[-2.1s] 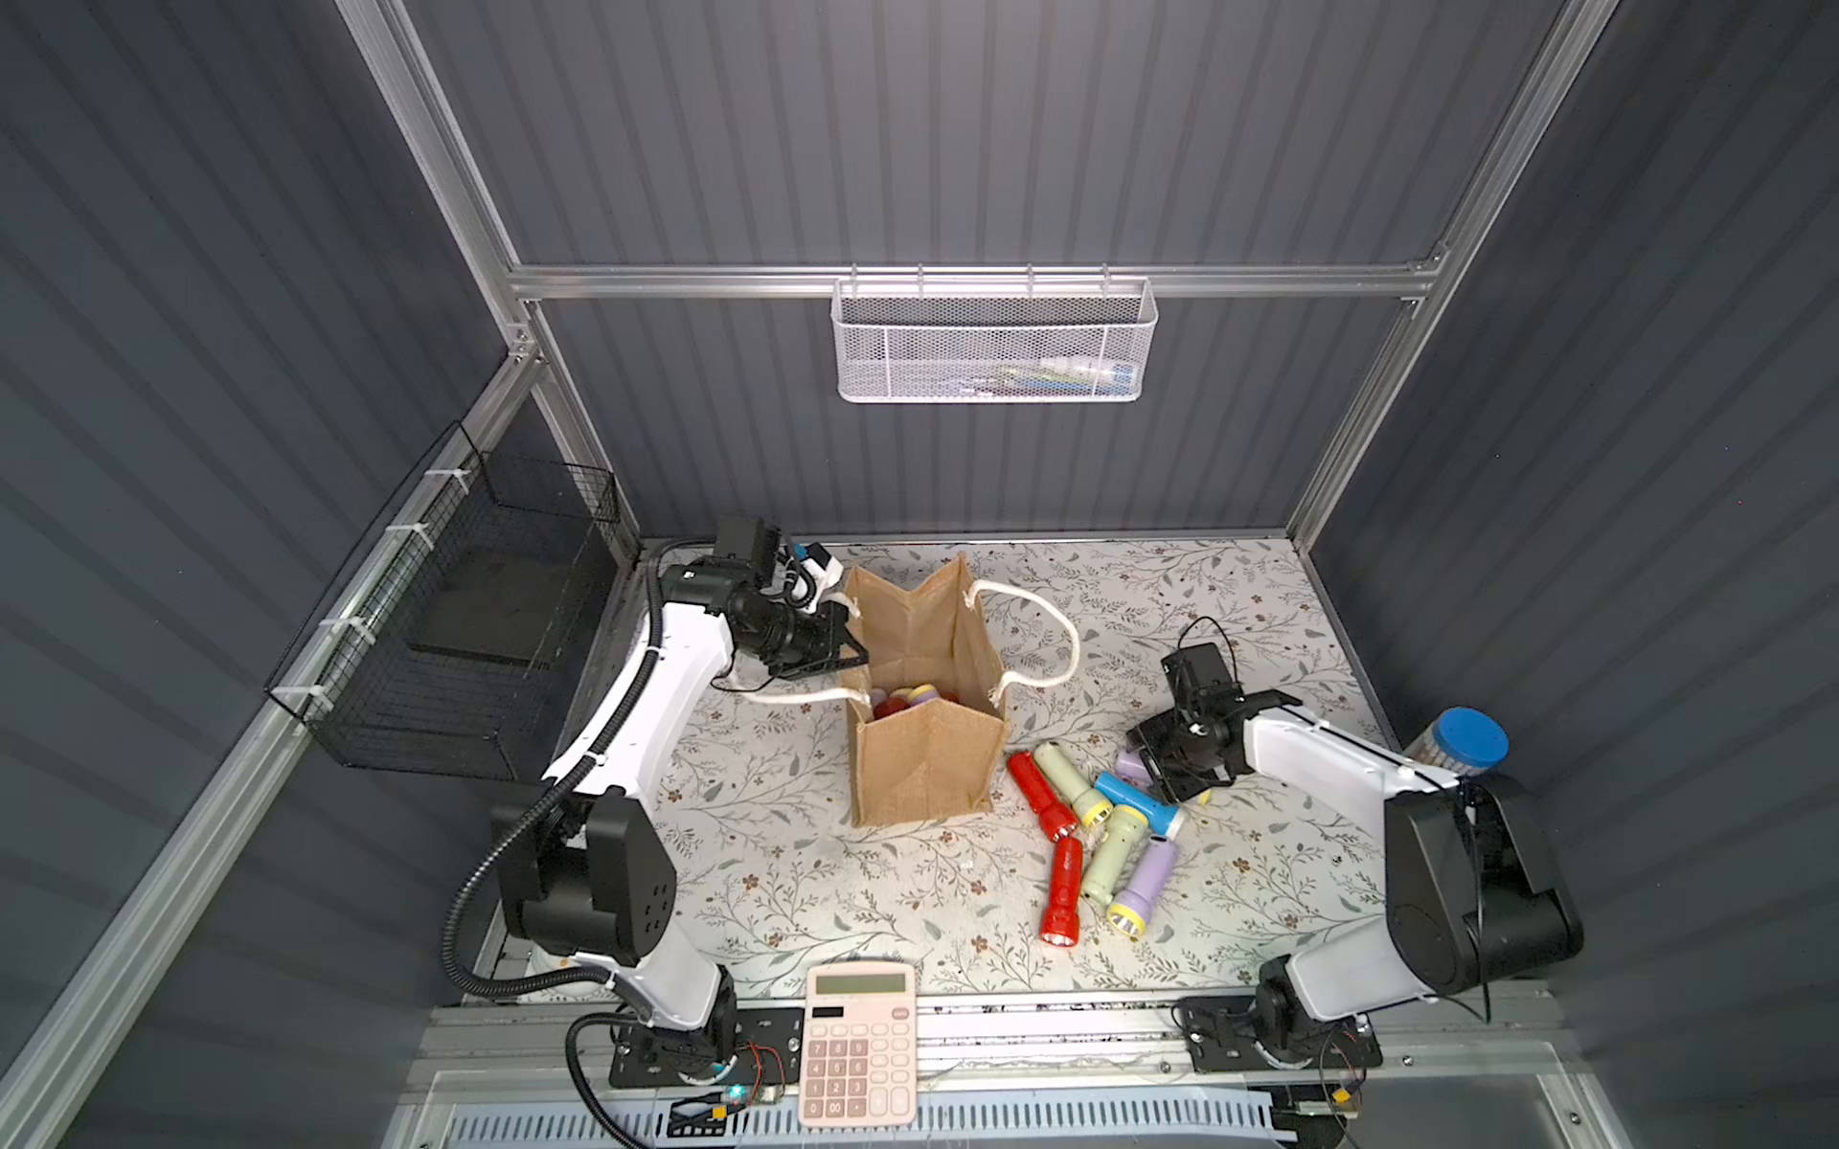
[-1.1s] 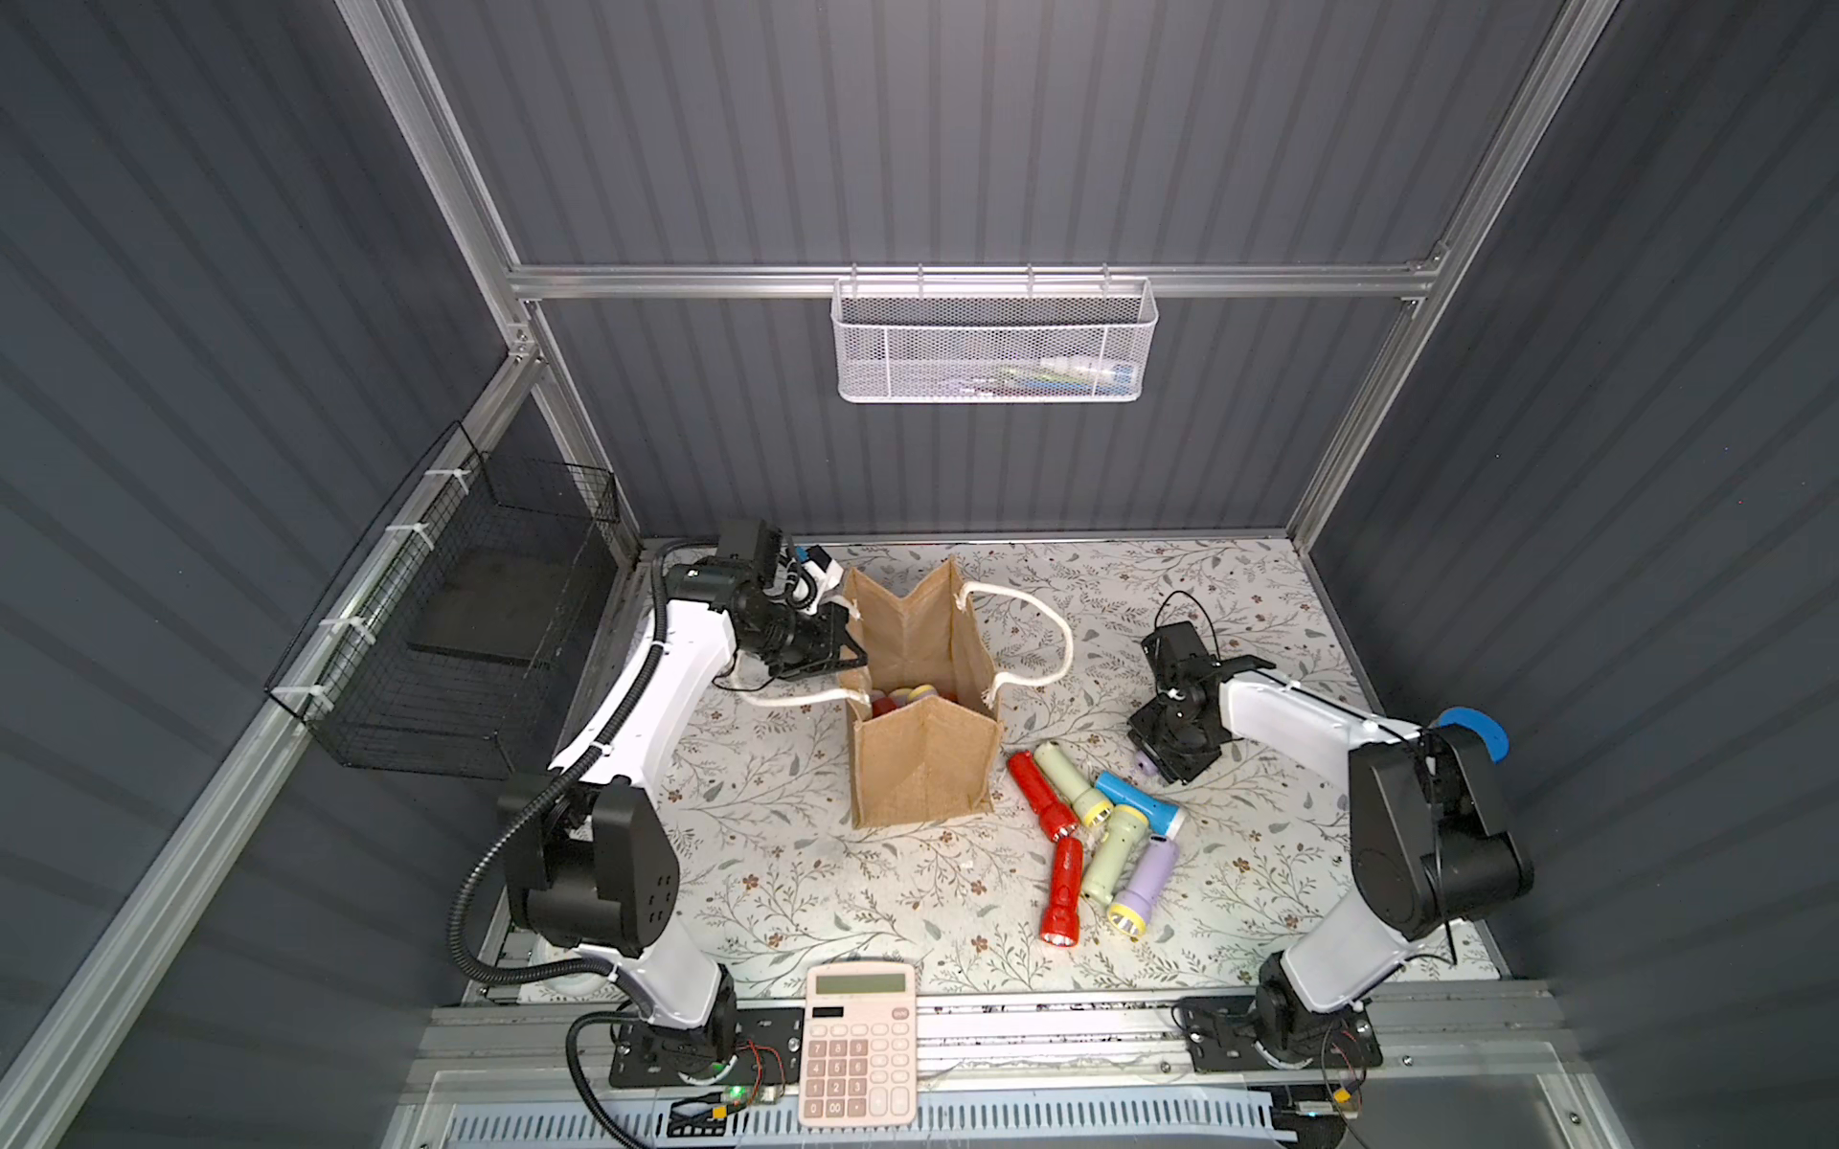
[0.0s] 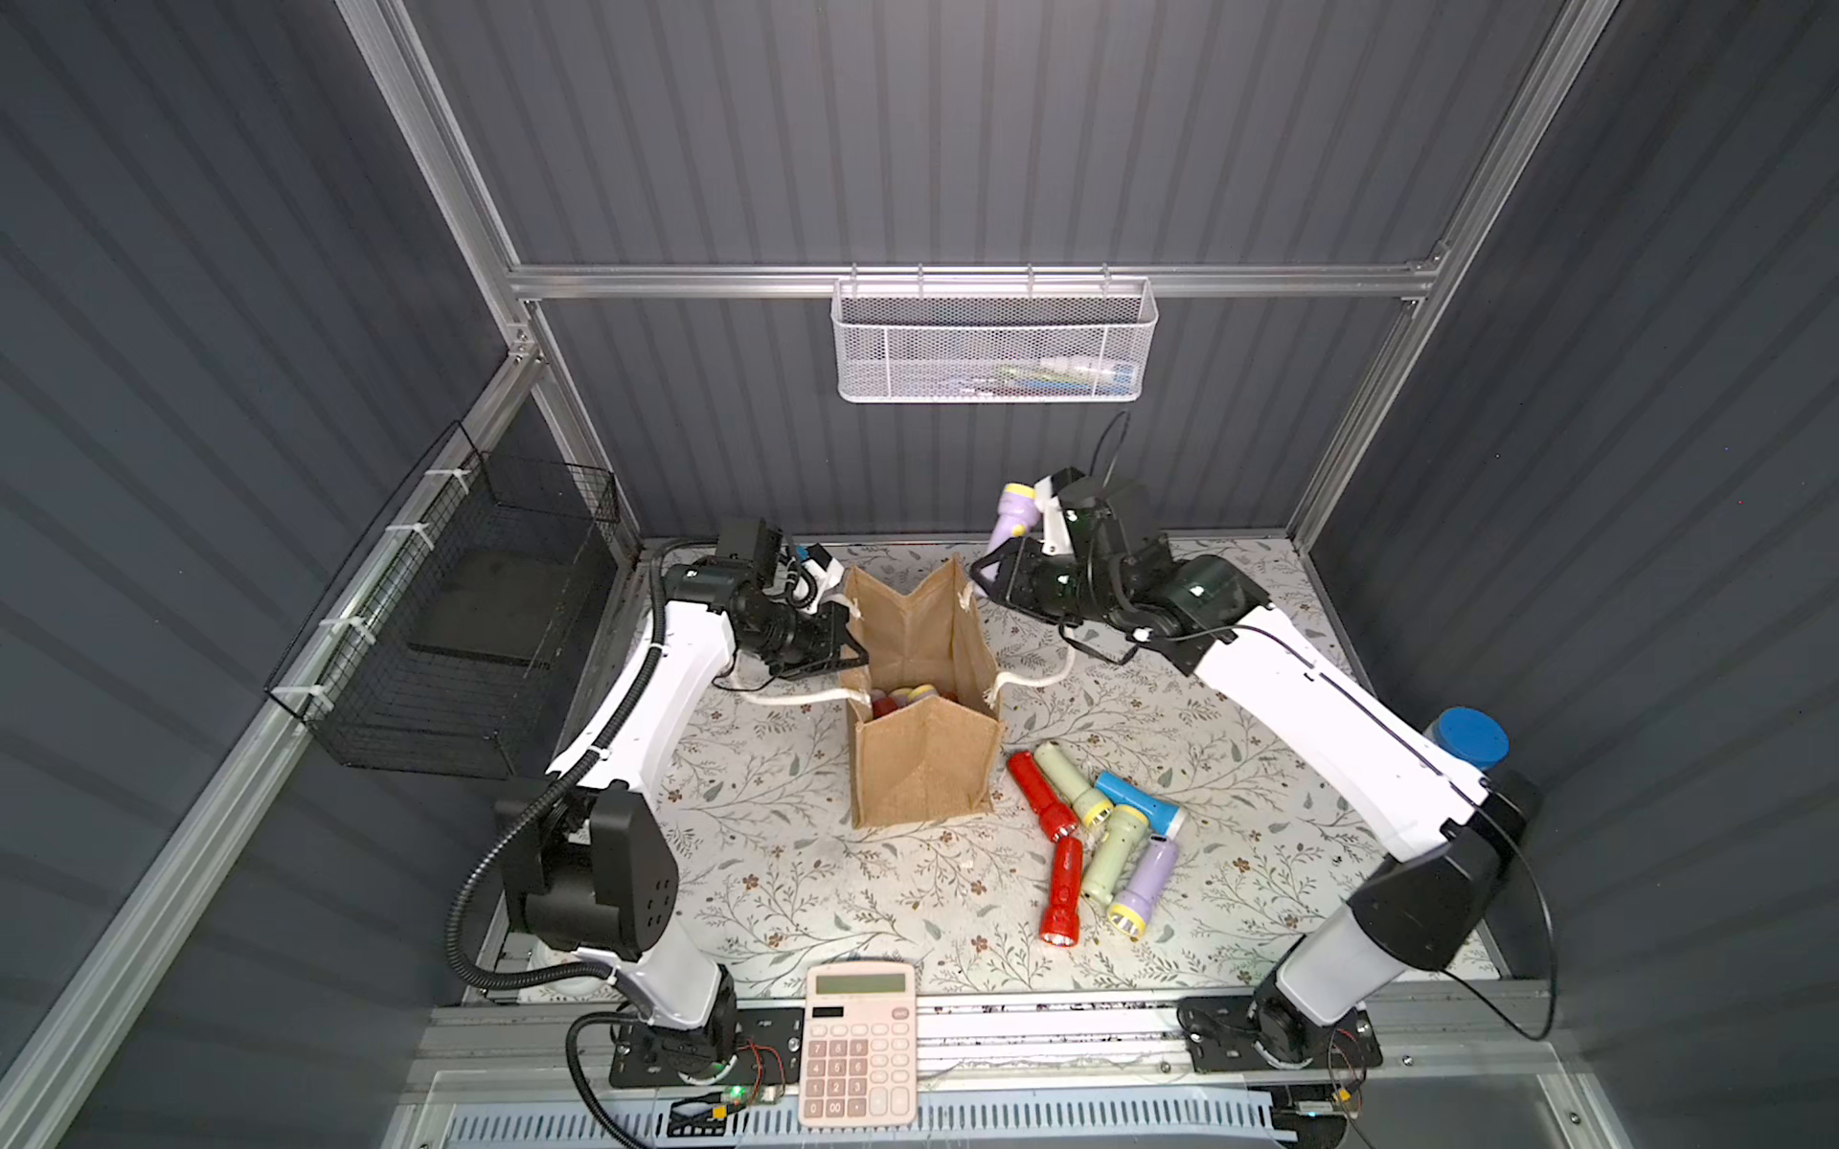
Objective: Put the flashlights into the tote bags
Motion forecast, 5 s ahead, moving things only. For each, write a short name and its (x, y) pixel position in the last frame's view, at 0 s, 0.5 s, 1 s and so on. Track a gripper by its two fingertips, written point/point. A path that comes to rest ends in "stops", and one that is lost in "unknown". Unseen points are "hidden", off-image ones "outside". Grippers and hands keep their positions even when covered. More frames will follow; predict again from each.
purple flashlight: (1009, 531) (885, 615) (889, 671) (896, 697) hidden (917, 704) stops
right gripper: (974, 566)/(986, 586) (876, 635)/(888, 658) (889, 682)/(903, 701) (895, 702)/(913, 717) (893, 697)/(917, 716) (894, 666)/(914, 692) (982, 654)/(998, 685) (1069, 666)/(1090, 704) (1120, 716)/(1154, 763) (1116, 746)/(1151, 799) (1114, 759)/(1147, 813)

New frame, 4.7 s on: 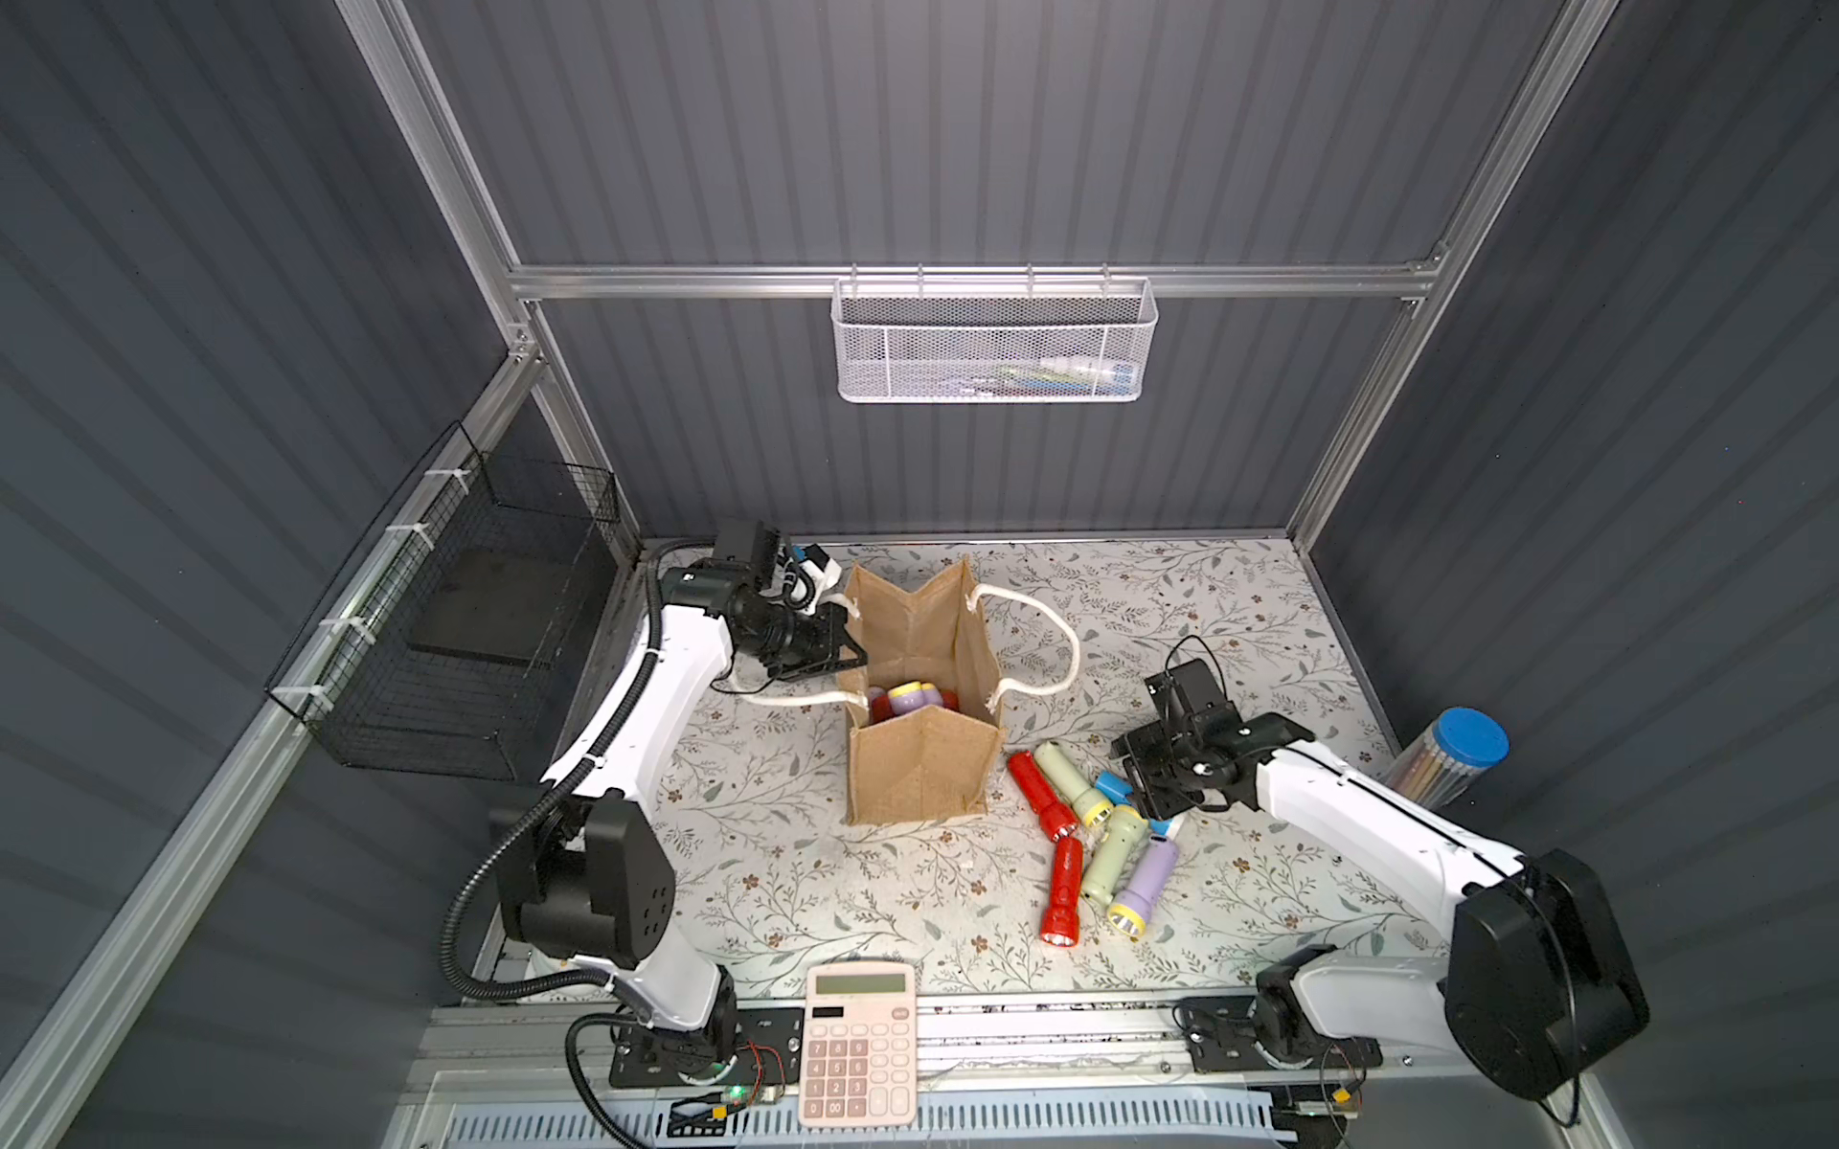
blue flashlight: (1138, 804) (1138, 797) (1138, 790) (1139, 778) (1144, 726) (1104, 639) (991, 584) (911, 589) (915, 662) (940, 681) hidden
purple flashlight: (1144, 888) (1152, 892) (1161, 896) (1177, 904) (1172, 900) (1171, 899) (1181, 907) stops
right gripper: (1115, 758)/(1149, 813) (1113, 760)/(1145, 813) (1112, 761)/(1141, 813) (1110, 759)/(1135, 799) (1116, 714)/(1136, 745) (1077, 637)/(1093, 661) (967, 598)/(982, 620) (894, 609)/(905, 629) (909, 671)/(925, 689) (934, 687)/(955, 708) (927, 672)/(943, 697)

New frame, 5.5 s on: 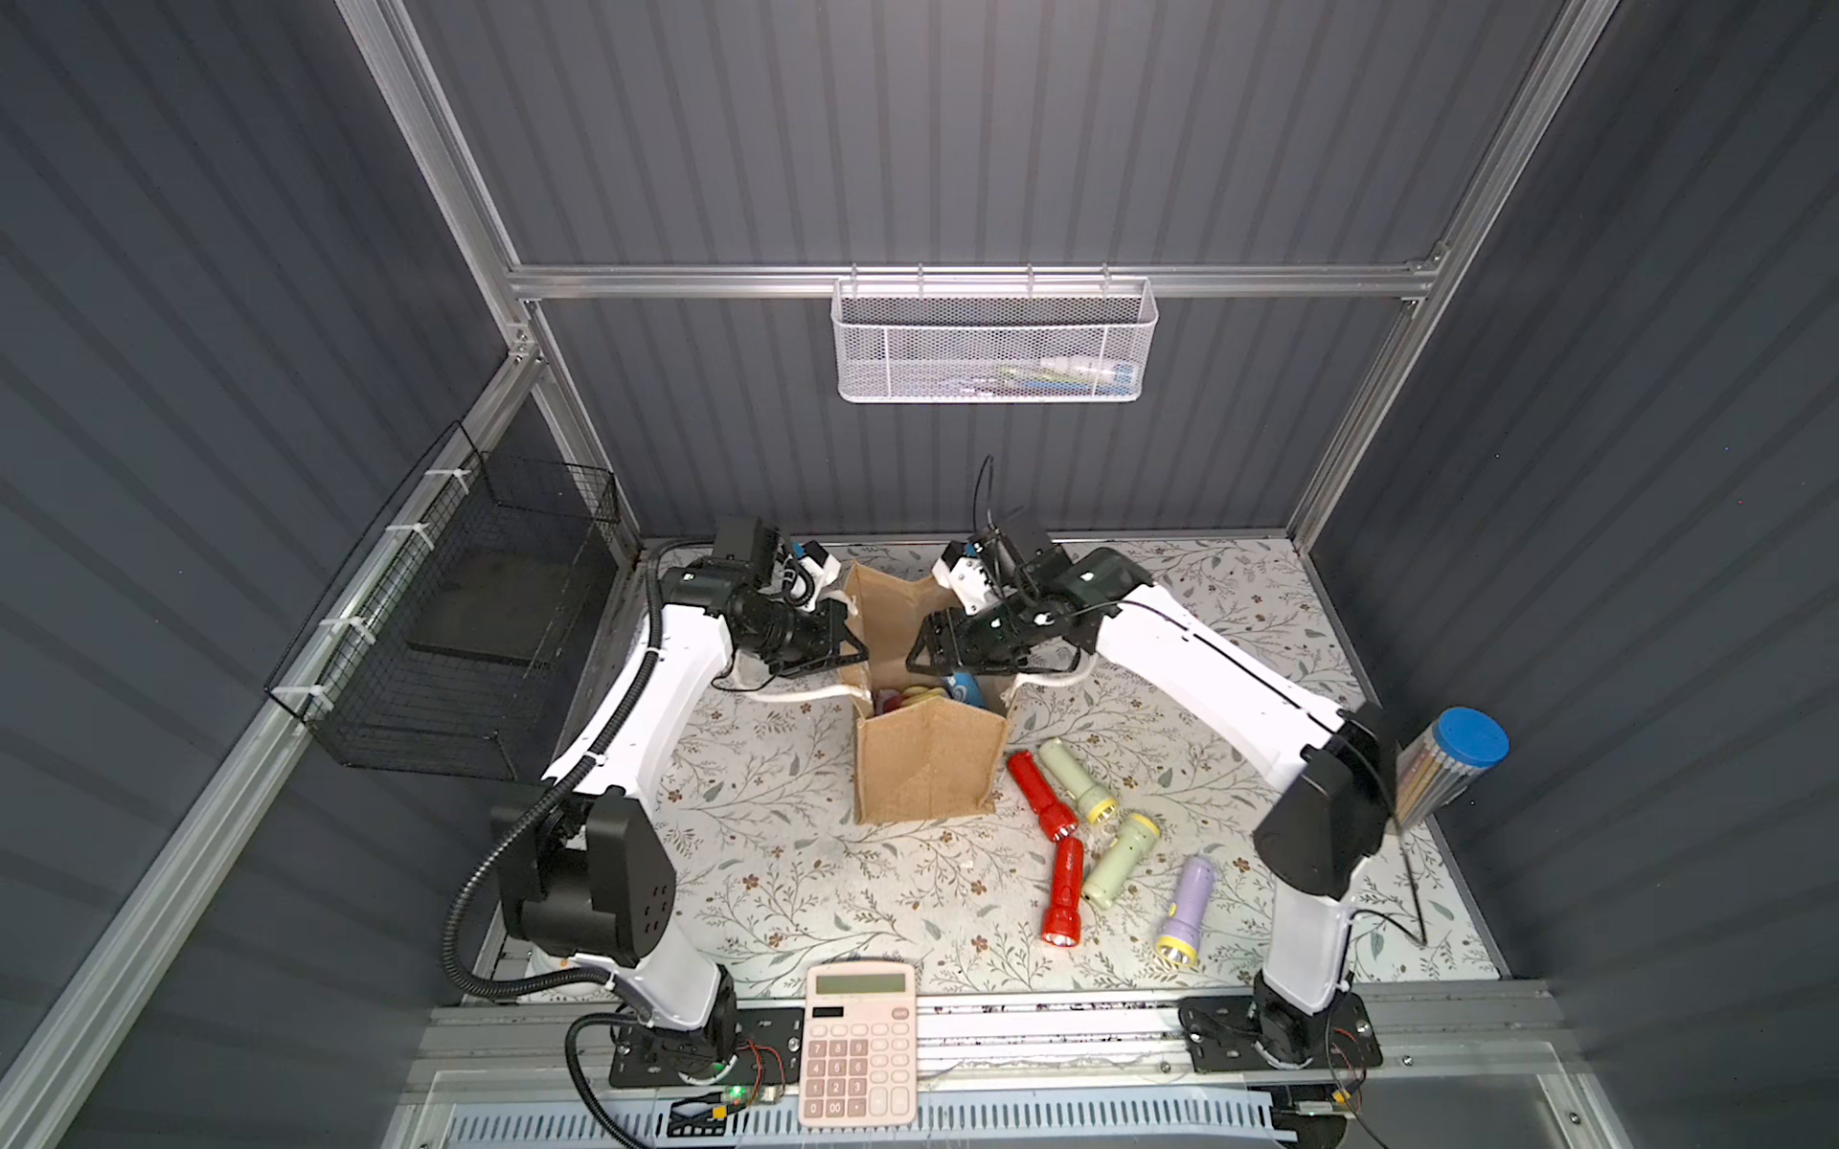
purple flashlight: (1187, 911) (1187, 911) (1187, 911) (1185, 913) (1185, 917) (1187, 919) (1190, 894) (1200, 826) (1188, 706) (1052, 598) (945, 609)
right gripper: (917, 638)/(911, 669) (1011, 638)/(1011, 675) (1142, 770)/(1172, 807) (1176, 857)/(1225, 895) (1171, 868)/(1217, 905) (1175, 875)/(1213, 904) (1179, 852)/(1215, 880) (1192, 788)/(1224, 814) (1179, 666)/(1203, 695) (1044, 560)/(1059, 586) (930, 575)/(942, 598)

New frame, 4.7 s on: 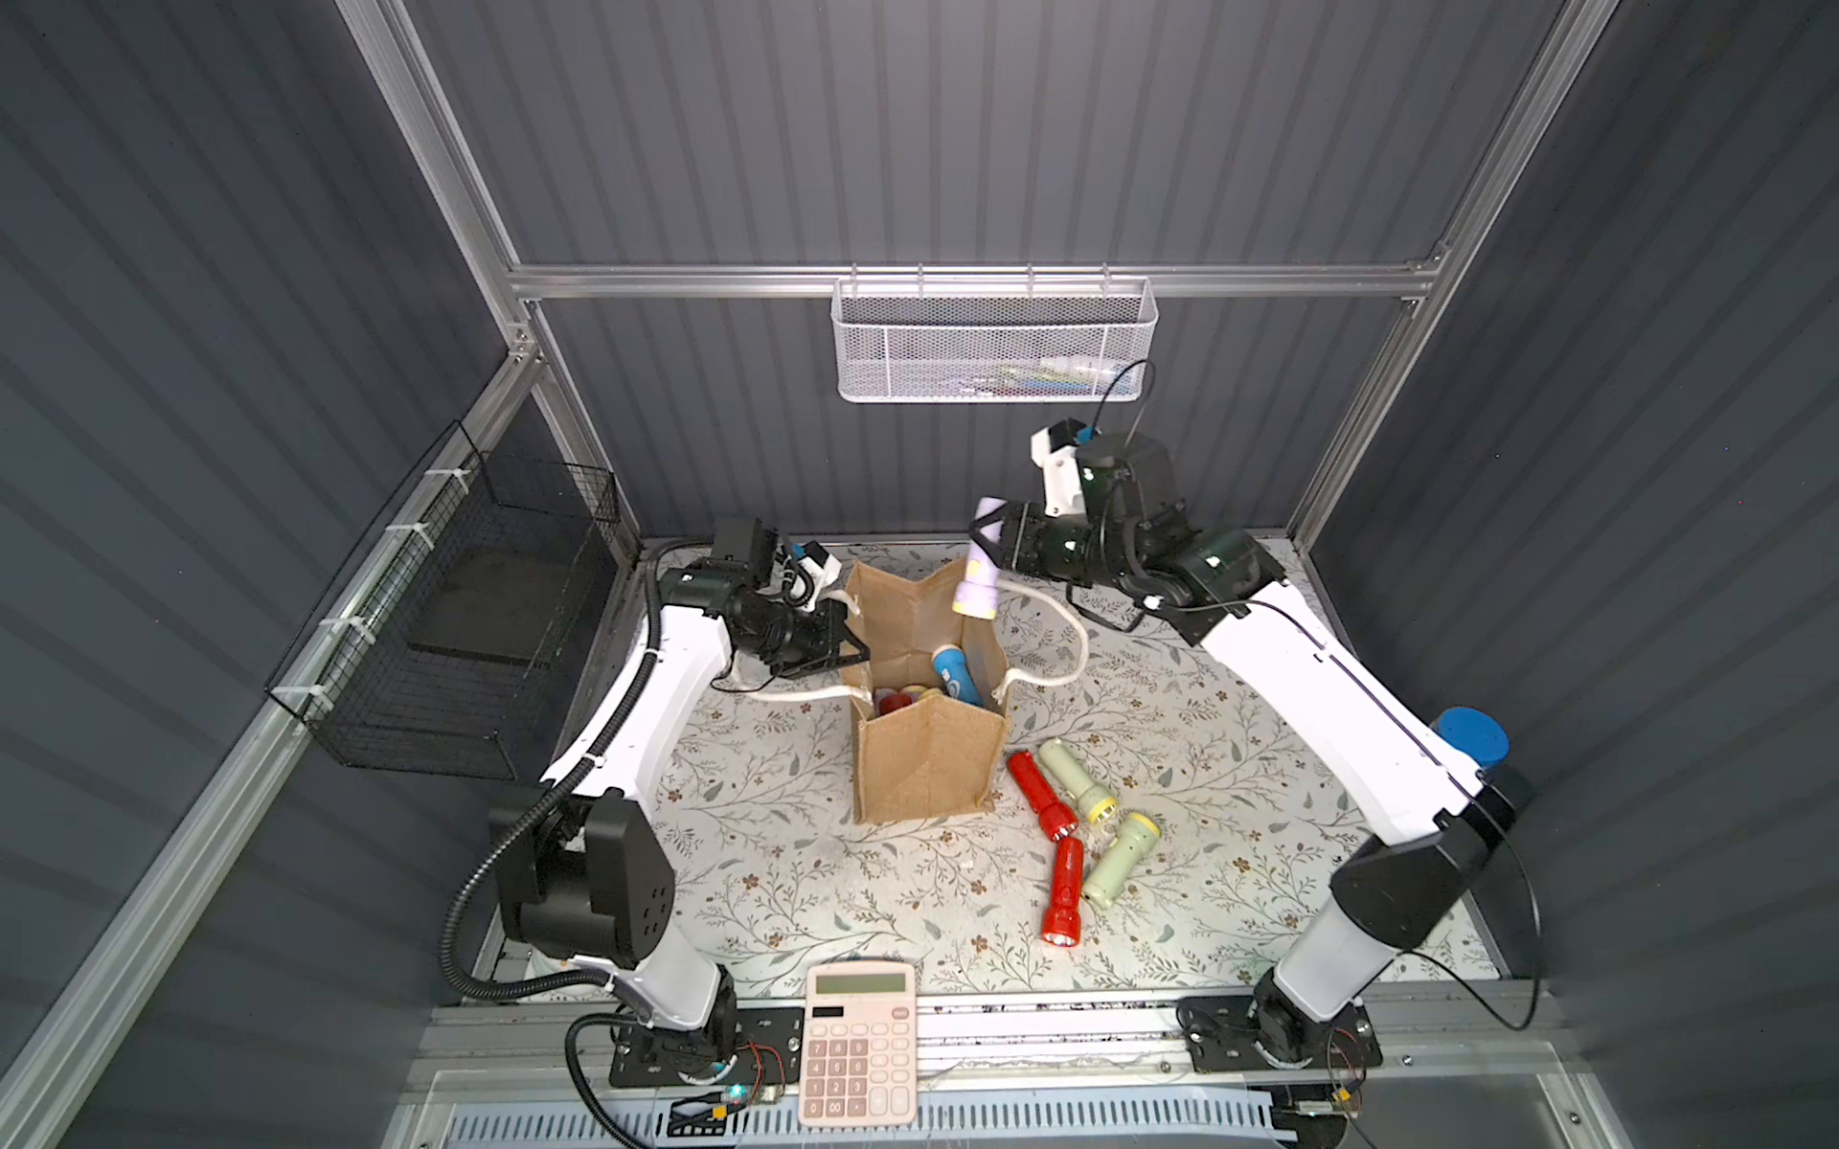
purple flashlight: (983, 560) (919, 642) (894, 698) hidden hidden hidden (894, 704) stops
right gripper: (971, 526)/(983, 552) (903, 607)/(915, 629) (882, 672)/(899, 689) (879, 684)/(901, 703) (875, 684)/(899, 709) (904, 658)/(921, 692) (969, 641)/(983, 683) (1056, 724)/(1079, 767) (1108, 800)/(1141, 842) (1098, 846)/(1143, 887) (1099, 871)/(1146, 905)

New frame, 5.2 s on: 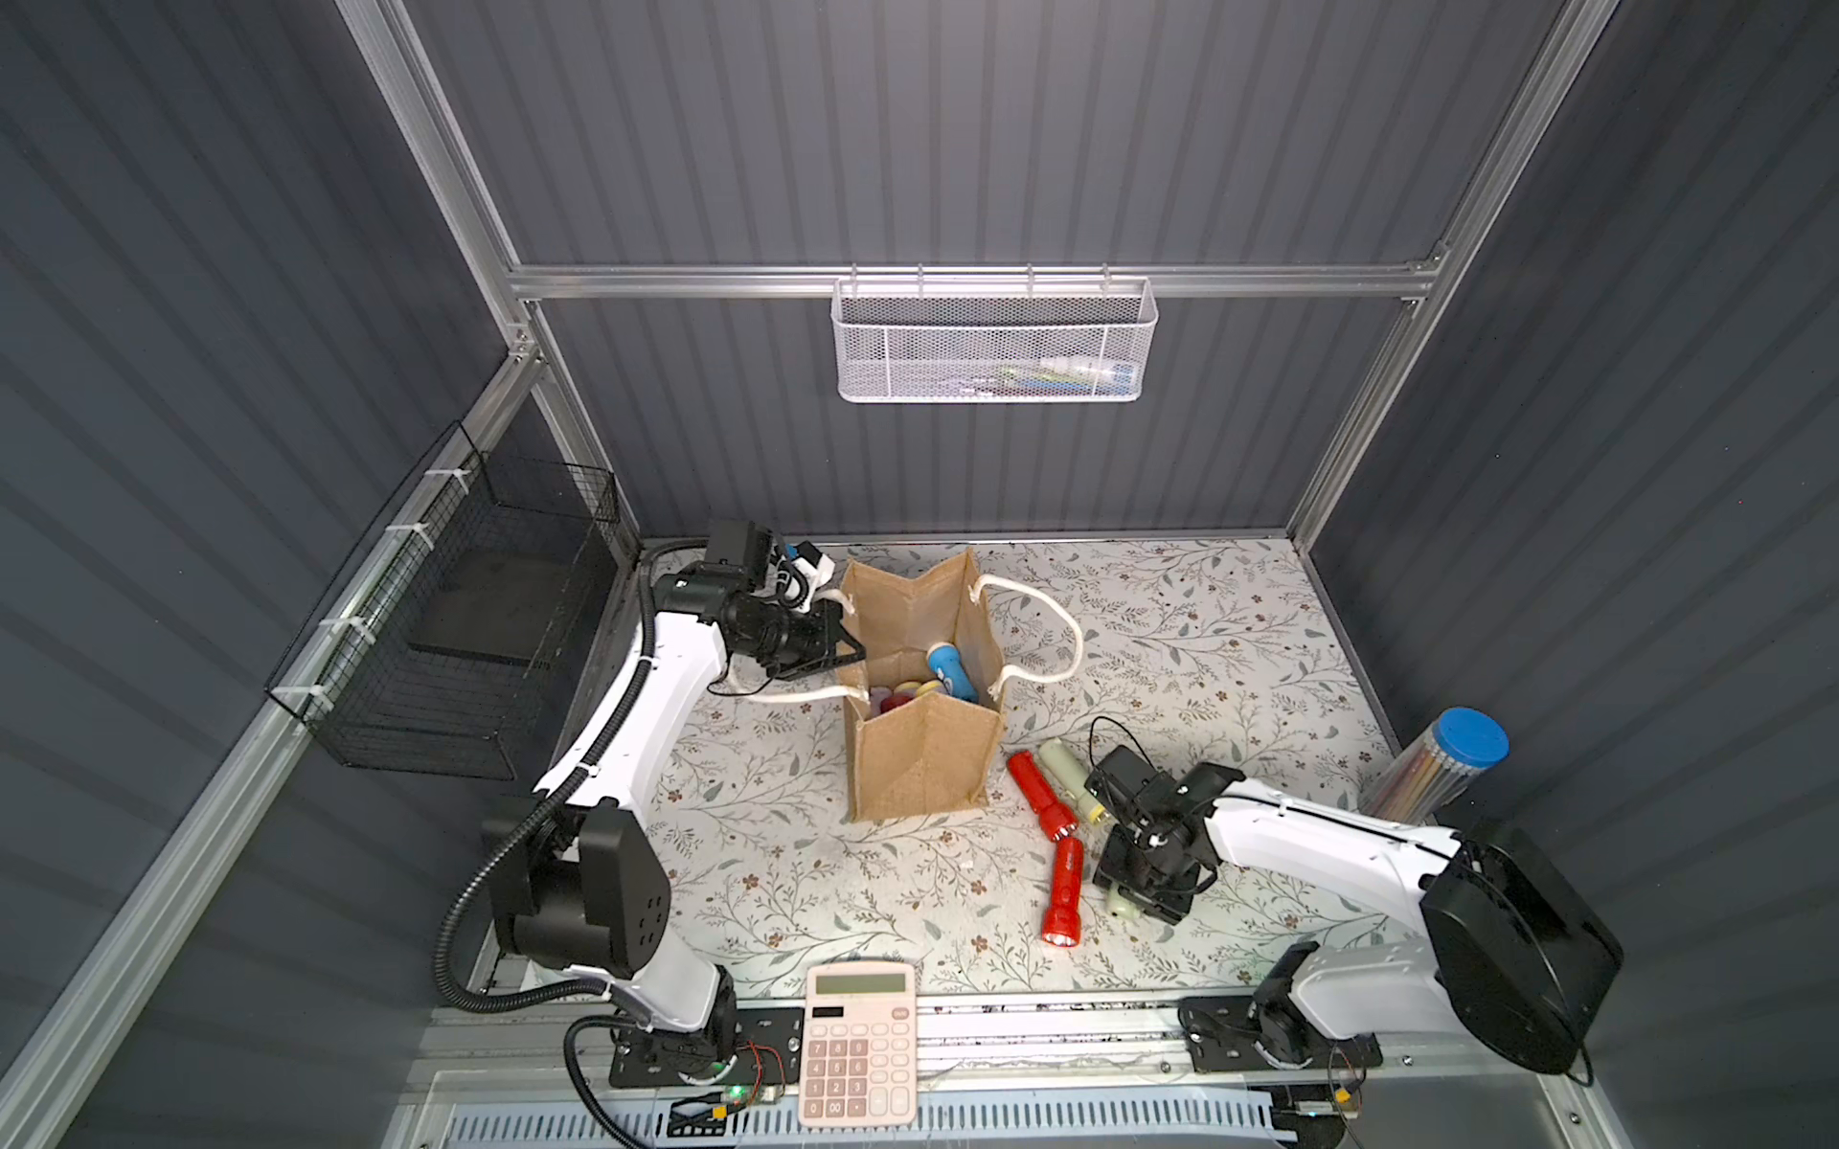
pale green flashlight: (1132, 873) hidden hidden hidden (1050, 561) (947, 574) (925, 612) (926, 666) (940, 689) hidden hidden
right gripper: (1100, 876)/(1146, 908) (1104, 876)/(1145, 904) (1091, 822)/(1123, 848) (1057, 706)/(1080, 732) (1019, 598)/(1033, 624) (921, 608)/(936, 631) (903, 643)/(920, 662) (919, 690)/(936, 708) (934, 709)/(951, 727) (932, 702)/(955, 723) (931, 673)/(943, 708)

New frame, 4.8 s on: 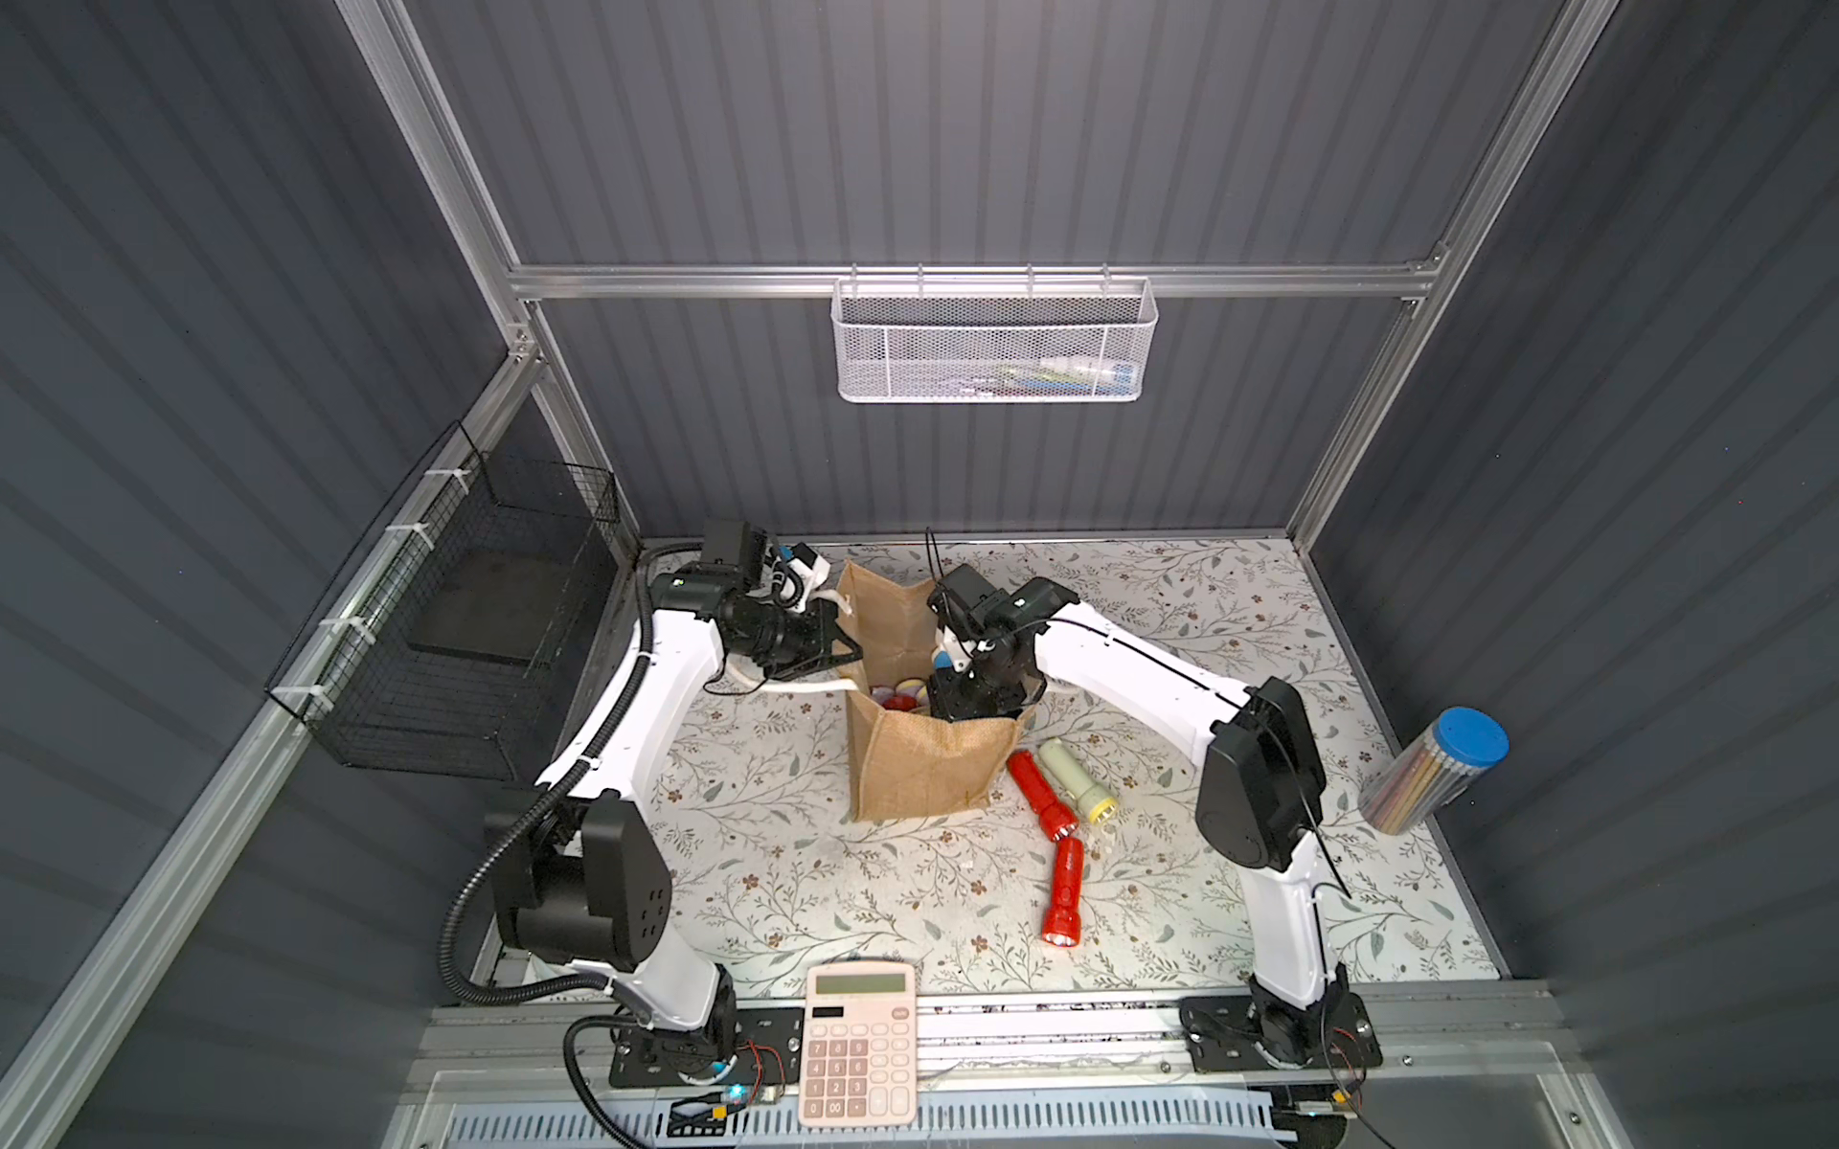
red flashlight: (1063, 890) (1063, 890) (1063, 890) (1063, 890) (1063, 890) (1065, 892) (1072, 896) (1080, 900) (1104, 902) (1126, 815) (1144, 707)
right gripper: (931, 698)/(957, 721) (956, 670)/(964, 710) (1017, 678)/(1026, 724) (1074, 772)/(1090, 813) (1070, 810)/(1092, 847) (1059, 836)/(1090, 863) (1060, 857)/(1096, 873) (1064, 862)/(1099, 875) (1087, 864)/(1121, 875) (1111, 774)/(1142, 792) (1132, 661)/(1158, 687)

